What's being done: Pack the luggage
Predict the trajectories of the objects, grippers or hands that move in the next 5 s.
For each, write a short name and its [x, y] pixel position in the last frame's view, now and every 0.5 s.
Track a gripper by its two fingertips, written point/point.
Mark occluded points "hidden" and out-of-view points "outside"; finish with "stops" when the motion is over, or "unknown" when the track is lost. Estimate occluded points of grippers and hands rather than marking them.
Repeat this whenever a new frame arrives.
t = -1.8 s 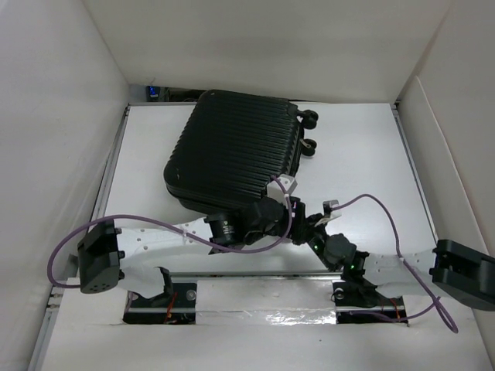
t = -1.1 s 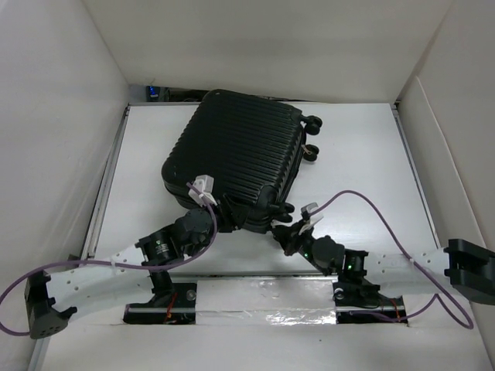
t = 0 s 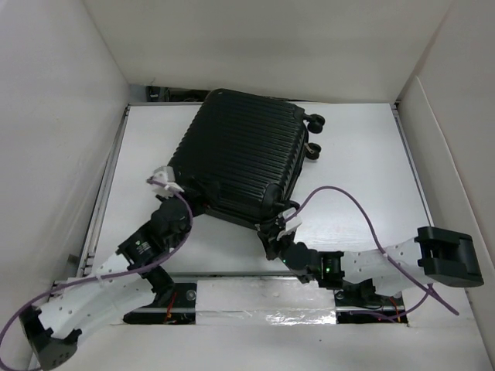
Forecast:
black ribbed suitcase: [239, 157] [246, 163] [254, 169] [268, 179] [282, 188] [278, 184] [267, 177] [254, 166] [250, 162] [253, 160] [262, 154]
robot's left gripper: [196, 191]/[218, 182] [135, 147]/[150, 123] [176, 188]/[189, 168] [205, 205]/[220, 191] [200, 208]/[215, 194] [201, 206]/[217, 194] [196, 210]/[212, 199] [205, 215]/[216, 210] [208, 218]/[216, 215] [216, 213]/[224, 210] [233, 213]/[240, 210]
robot's right gripper: [256, 233]/[256, 233] [266, 240]/[266, 240] [267, 243]/[267, 243] [221, 248]/[221, 248] [219, 250]/[229, 227] [375, 165]/[375, 165] [329, 164]/[329, 164] [282, 110]/[296, 107] [275, 215]/[277, 212] [262, 244]/[272, 234] [269, 225]/[277, 221]

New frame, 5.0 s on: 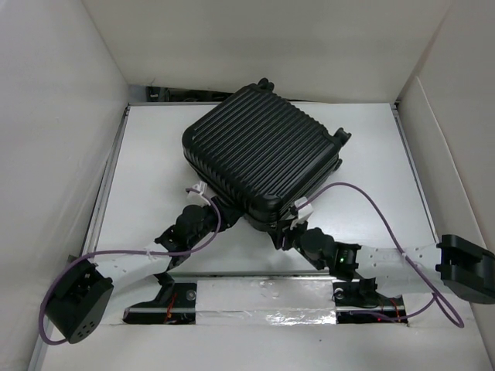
black ribbed suitcase: [262, 155] [265, 152] [267, 151] [268, 153] [270, 157] [286, 151] [302, 142] [307, 143] [308, 143] [308, 143] [311, 140]
robot's left gripper: [233, 213]/[240, 211] [241, 214]/[249, 212] [255, 224]/[263, 223] [217, 197]/[237, 191] [190, 160]/[206, 143] [193, 151]/[206, 134] [215, 165]/[230, 152] [244, 192]/[258, 188] [246, 197]/[262, 196] [252, 181]/[267, 178] [256, 180]/[265, 177]
robot's right gripper: [267, 226]/[277, 221] [273, 220]/[273, 220] [260, 227]/[260, 227] [268, 229]/[268, 229] [287, 231]/[287, 231] [310, 218]/[310, 218] [301, 220]/[301, 220] [274, 226]/[290, 215] [313, 186]/[313, 186] [337, 174]/[345, 173] [376, 150]/[394, 158]

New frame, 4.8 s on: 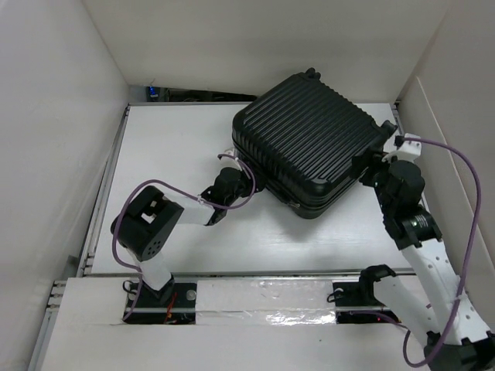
black ribbed suitcase: [309, 142] [313, 135] [312, 134] [308, 132] [306, 131] [306, 131] [302, 132] [286, 134] [270, 137] [263, 140] [263, 141]
robot's left gripper: [254, 181]/[265, 178] [261, 169]/[263, 168] [262, 171]/[264, 170] [263, 203]/[265, 203] [208, 94]/[224, 80] [225, 106]/[240, 93] [236, 96]/[249, 87] [215, 142]/[227, 131] [199, 166]/[212, 155] [187, 167]/[203, 157] [187, 181]/[195, 175]
robot's right gripper: [356, 156]/[375, 161] [390, 146]/[410, 160] [370, 127]/[387, 137] [362, 123]/[379, 131] [388, 144]/[388, 144] [382, 152]/[387, 156] [369, 141]/[375, 145] [345, 127]/[353, 129] [319, 114]/[331, 115] [335, 133]/[340, 133] [319, 193]/[326, 191]

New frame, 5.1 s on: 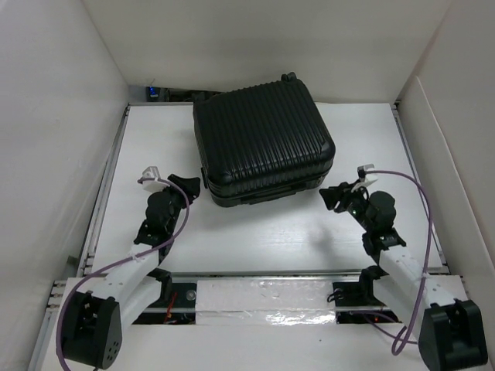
black ribbed suitcase: [263, 141] [263, 141] [263, 141] [266, 143] [284, 151] [291, 152] [291, 150] [286, 146] [282, 143] [279, 150] [274, 157]
robot's left gripper: [188, 184]/[197, 178] [196, 188]/[205, 183] [199, 186]/[207, 182] [207, 186]/[215, 182] [210, 186]/[218, 182] [214, 186]/[227, 181] [207, 170]/[221, 163] [206, 172]/[221, 164] [216, 178]/[228, 173] [264, 214]/[276, 215] [270, 222]/[287, 223]
robot's right gripper: [319, 189]/[327, 187] [316, 181]/[323, 180] [314, 178]/[314, 178] [274, 196]/[274, 196] [225, 212]/[225, 212] [208, 242]/[219, 223] [340, 135]/[340, 135] [365, 139]/[370, 141] [337, 112]/[342, 112] [307, 98]/[320, 97] [283, 96]/[300, 91]

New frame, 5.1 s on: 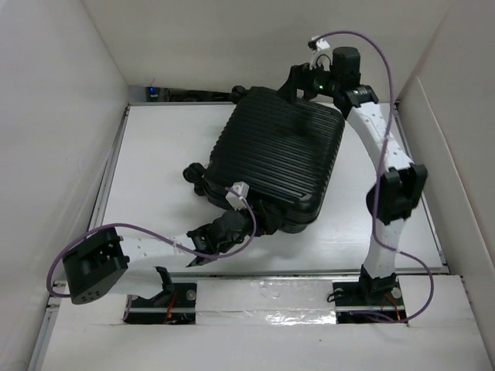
black ribbed suitcase: [273, 158] [271, 151] [271, 151] [271, 151] [269, 150] [269, 150] [269, 150] [268, 148] [267, 147] [269, 143] [270, 148]
robot's left gripper: [265, 215]/[282, 215] [254, 200]/[269, 200] [245, 215]/[250, 215] [253, 222]/[261, 223] [259, 217]/[267, 218] [258, 217]/[266, 217] [262, 215]/[270, 216] [266, 215]/[274, 217] [277, 212]/[285, 214] [273, 208]/[288, 211] [202, 167]/[223, 155]
robot's right gripper: [279, 92]/[296, 86] [328, 162]/[328, 162] [317, 211]/[321, 209] [298, 216]/[303, 213] [297, 215]/[306, 210] [296, 215]/[304, 211] [297, 213]/[305, 209] [300, 208]/[300, 208] [286, 222]/[286, 222] [284, 218]/[284, 218] [275, 224]/[275, 224]

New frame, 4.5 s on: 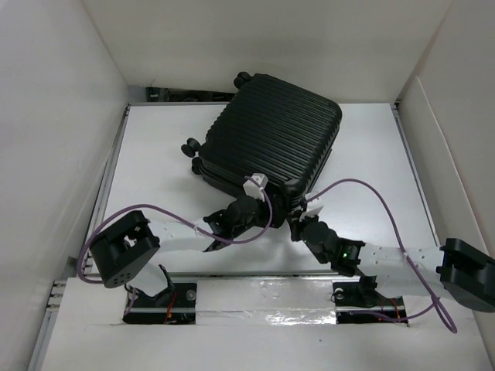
black ribbed suitcase: [269, 143] [270, 148] [271, 151] [268, 152] [265, 153] [268, 149] [278, 154] [287, 155] [288, 151] [284, 152] [283, 155]
robot's left gripper: [273, 208]/[288, 211] [201, 167]/[223, 155] [183, 153]/[202, 134] [192, 142]/[203, 130] [190, 144]/[197, 135] [199, 172]/[208, 163] [213, 180]/[224, 171] [235, 187]/[246, 182] [238, 181]/[251, 178] [238, 189]/[252, 190] [223, 192]/[242, 192]
robot's right gripper: [284, 218]/[284, 218] [275, 224]/[275, 224] [274, 228]/[274, 228] [273, 229]/[273, 229] [276, 226]/[276, 226] [306, 208]/[306, 208] [310, 203]/[310, 203] [266, 222]/[266, 222] [246, 217]/[246, 217] [224, 228]/[232, 217] [282, 209]/[282, 209]

